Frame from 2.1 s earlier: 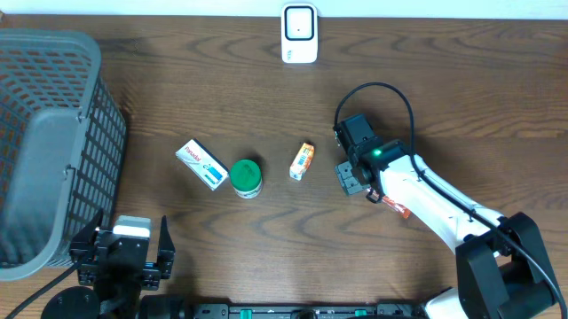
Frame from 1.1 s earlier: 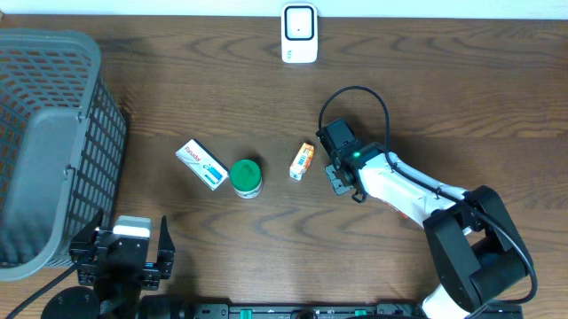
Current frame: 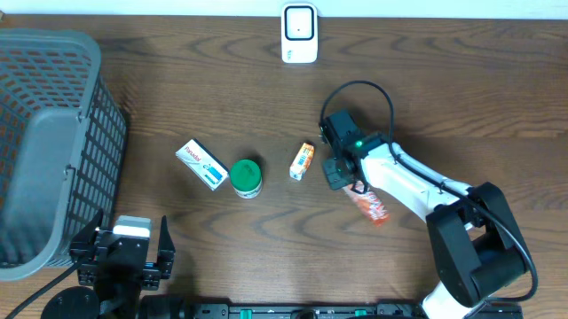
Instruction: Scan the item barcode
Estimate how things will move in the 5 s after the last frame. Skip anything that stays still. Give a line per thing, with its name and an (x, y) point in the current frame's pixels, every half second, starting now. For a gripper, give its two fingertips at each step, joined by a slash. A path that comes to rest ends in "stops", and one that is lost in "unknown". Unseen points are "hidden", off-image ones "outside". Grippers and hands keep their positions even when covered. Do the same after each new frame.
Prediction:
red snack bar: (360, 196) (332, 183) (333, 181) (333, 179) (335, 180) (340, 182) (340, 182) (339, 183) (337, 187) (339, 182) (348, 156)
robot's right gripper: (341, 172)/(341, 172) (317, 154)/(317, 154) (332, 158)/(332, 158) (330, 157)/(330, 157) (336, 154)/(336, 154) (345, 156)/(371, 142) (341, 165)/(363, 157) (329, 172)/(344, 168) (338, 188)/(338, 188) (339, 185)/(339, 185) (350, 149)/(350, 149)

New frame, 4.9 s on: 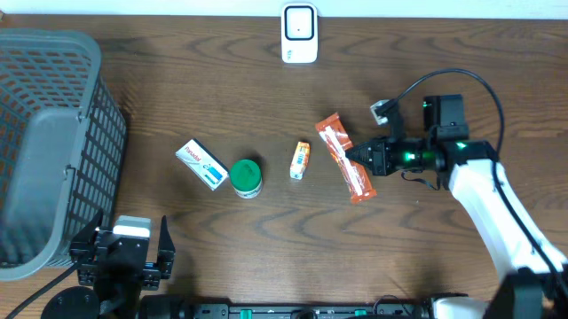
red snack bar: (346, 158) (352, 151) (355, 135) (328, 103) (296, 61) (293, 19) (296, 13) (298, 14) (302, 19) hidden hidden
robot's right gripper: (348, 152)/(348, 152) (356, 146)/(356, 146) (357, 136)/(357, 136) (329, 105)/(329, 105) (301, 58)/(301, 58) (303, 15)/(303, 15) (278, 2)/(278, 2) (296, 11)/(296, 11) (303, 13)/(303, 13) (450, 39)/(450, 39) (564, 132)/(564, 132)

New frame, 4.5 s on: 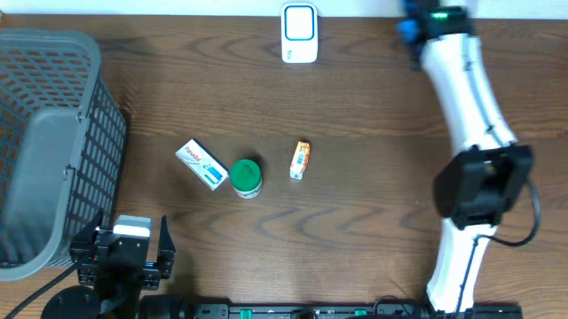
robot's right gripper: (450, 39)/(450, 39) (564, 132)/(564, 132) (548, 135)/outside (436, 53)/(474, 65) (304, 98)/(345, 101) (295, 157)/(322, 132) (295, 172)/(316, 143) (288, 167)/(307, 132) (287, 157)/(303, 129) (292, 143)/(292, 143) (306, 158)/(306, 158)

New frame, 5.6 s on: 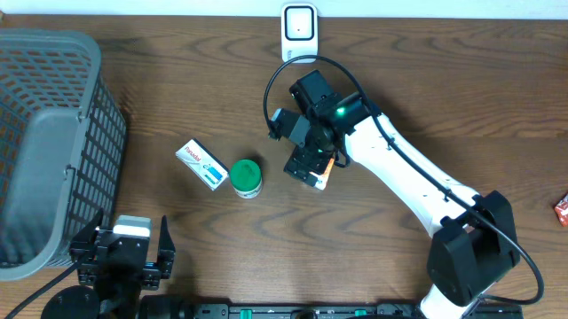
small orange and white packet: (319, 171) (319, 171) hidden hidden (316, 172) (314, 174) (311, 181) (320, 182) (313, 169) (288, 120) (288, 48)
robot's right gripper: (294, 175)/(312, 138) (299, 180)/(316, 146) (304, 185)/(320, 152) (309, 190)/(325, 159) (310, 182)/(324, 161) (304, 179)/(325, 168) (294, 188)/(319, 184) (307, 184)/(331, 189) (305, 180)/(328, 185) (277, 118)/(292, 119) (278, 51)/(300, 44)

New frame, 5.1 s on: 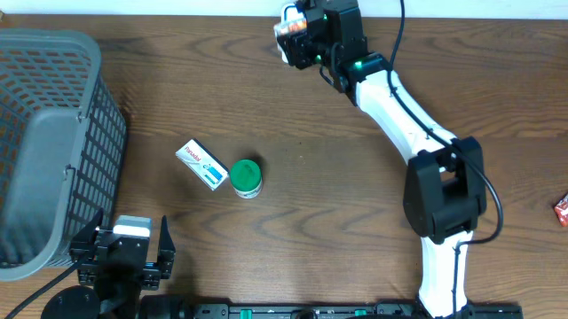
small orange and white packet: (291, 28) (296, 18) (296, 16) hidden hidden (553, 168) stops
robot's right gripper: (280, 37)/(302, 28) (288, 20)/(307, 13) (288, 20)/(308, 14) (299, 31)/(319, 24) (439, 30)/(467, 24) (543, 140)/(566, 149) (552, 122)/outside (419, 67)/(456, 90) (272, 105)/(315, 121) (247, 130)/(276, 165) (235, 155)/(260, 187)

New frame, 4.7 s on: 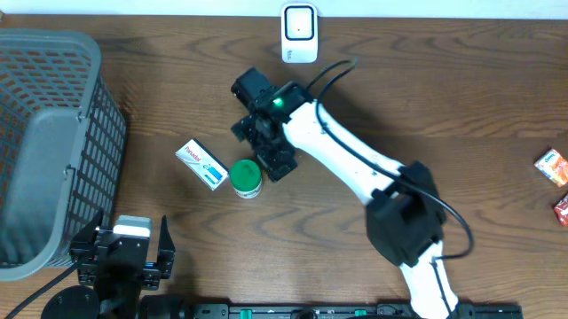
white jar with green lid: (246, 178) (246, 178) (249, 181) (259, 181) (268, 181) stops
robot's right gripper: (243, 144)/(269, 178) (232, 159)/(257, 190) (235, 173)/(256, 194) (248, 176)/(274, 187) (253, 176)/(291, 165) (246, 177)/(288, 166) (244, 170)/(288, 172) (249, 177)/(291, 182) (252, 183)/(290, 190) (256, 179)/(289, 193) (253, 178)/(289, 192)

